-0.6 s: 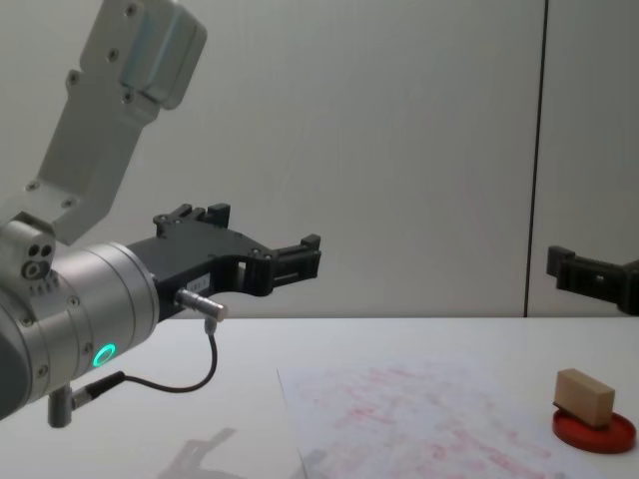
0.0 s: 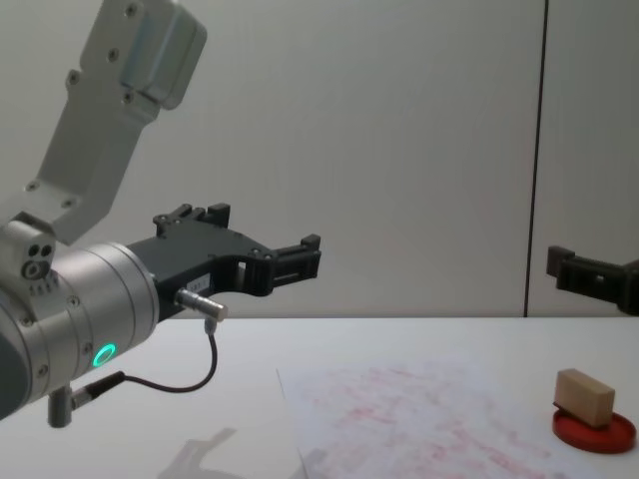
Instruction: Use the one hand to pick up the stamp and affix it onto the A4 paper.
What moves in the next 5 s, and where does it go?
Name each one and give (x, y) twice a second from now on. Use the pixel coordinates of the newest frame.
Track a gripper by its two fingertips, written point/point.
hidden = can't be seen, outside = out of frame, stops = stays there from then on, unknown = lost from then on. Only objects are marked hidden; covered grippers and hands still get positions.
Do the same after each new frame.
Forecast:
wooden stamp: (584, 398) (584, 398) (584, 398) (583, 398) (580, 395) (576, 392) (565, 387) (527, 374) (496, 409) (492, 431) (489, 453)
right gripper: (553, 262)/(637, 249) (558, 301)/(637, 286) (562, 339)/(637, 322) (566, 371)/(636, 353) (565, 378)/(619, 364) (563, 385)/(602, 375) (555, 388)/(582, 382) (518, 376)/(545, 369) (486, 410)/(515, 403) (482, 433)/(511, 425) (478, 455)/(507, 446)

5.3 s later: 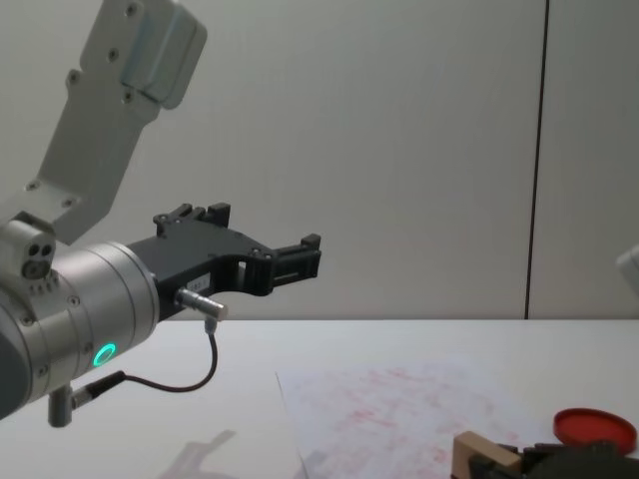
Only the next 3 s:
wooden stamp: (486, 466) (498, 409) (510, 352) (562, 337) (599, 366) (602, 390) (605, 402)
right gripper: (475, 469)/(504, 459) (489, 409)/(518, 402) (502, 349)/(532, 345) (553, 336)/(582, 331) (588, 367)/(616, 361) (591, 391)/(619, 385) (588, 405)/(625, 398)

